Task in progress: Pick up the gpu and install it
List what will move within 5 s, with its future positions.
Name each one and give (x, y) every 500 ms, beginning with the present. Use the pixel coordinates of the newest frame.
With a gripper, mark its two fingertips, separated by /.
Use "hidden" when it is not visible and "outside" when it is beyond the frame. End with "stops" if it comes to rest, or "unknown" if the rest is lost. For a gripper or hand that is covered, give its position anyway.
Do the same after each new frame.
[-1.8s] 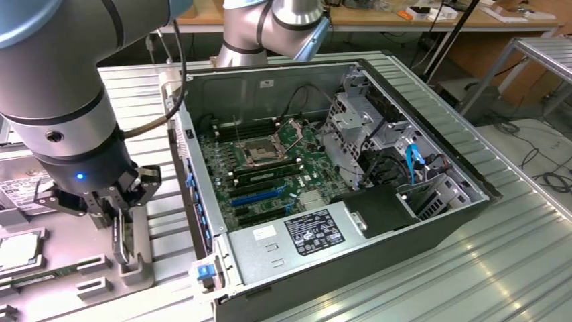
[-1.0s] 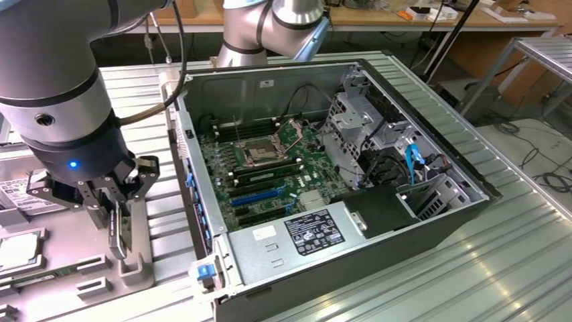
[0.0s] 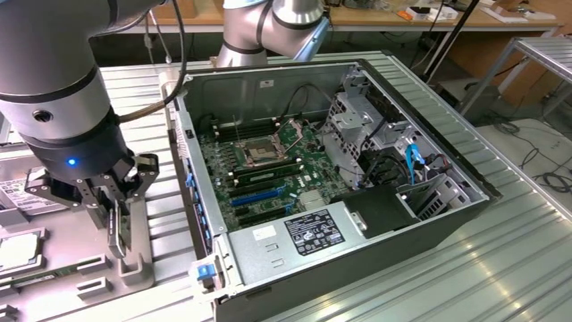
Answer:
graphics card with black fan: (118, 217) (114, 210) (111, 202) (105, 190) (100, 179) (95, 168) (92, 162) (91, 161) (88, 155) (87, 154) (91, 153)
gripper: (126, 209)/(112, 212) (122, 202)/(108, 204) (118, 192)/(103, 195) (113, 180)/(97, 183) (108, 167)/(90, 170) (102, 154)/(83, 156) (99, 149)/(81, 151) (98, 147)/(79, 149) (94, 138)/(74, 140) stops

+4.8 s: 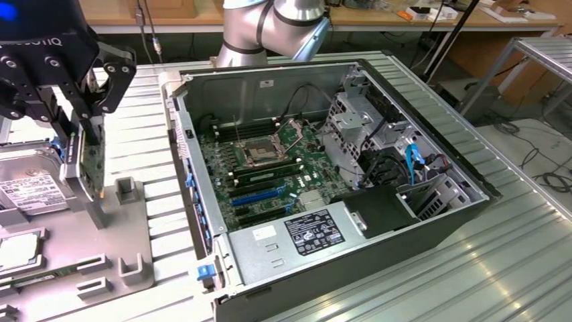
graphics card with black fan: (87, 154) (98, 150) (109, 147) (117, 145) (122, 143) (129, 140) (138, 138) (149, 135) (162, 132) (175, 129) (189, 125)
gripper: (94, 137)/(74, 139) (101, 136)/(81, 138) (115, 134)/(96, 136) (124, 132)/(106, 134) (129, 131)/(111, 133) (136, 130)/(118, 132) (148, 128)/(130, 130) (155, 127)/(137, 129) (169, 125)/(152, 127) (180, 123)/(163, 125) (197, 121)/(181, 122)

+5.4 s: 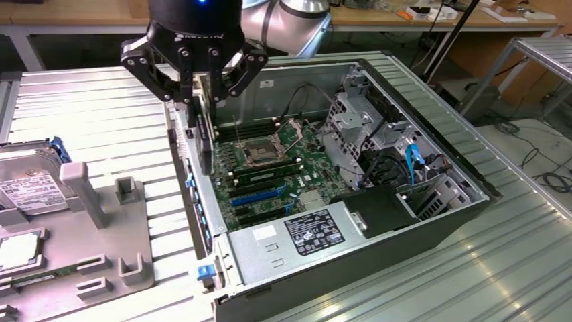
graphics card with black fan: (204, 123) (215, 122) (226, 120) (240, 119) (248, 118) (264, 115) (285, 112) (295, 110) (300, 108) stops
gripper: (209, 119)/(194, 121) (221, 117)/(207, 119) (232, 116)/(218, 117) (246, 114)/(232, 115) (255, 113)/(241, 114) (270, 110)/(257, 112) (292, 107)/(280, 108) (304, 105)/(292, 106) (307, 105)/(295, 106) stops

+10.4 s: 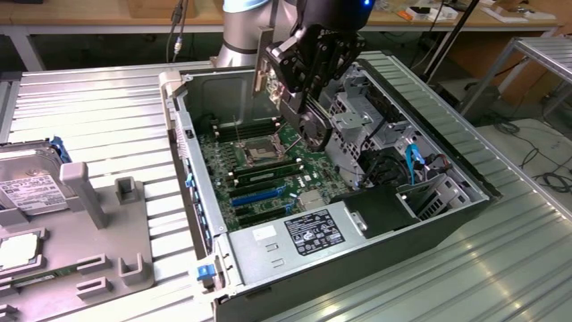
graphics card with black fan: (297, 106) (295, 105) (293, 104) (291, 104) (290, 103) (288, 103) (286, 103) (285, 103) stops

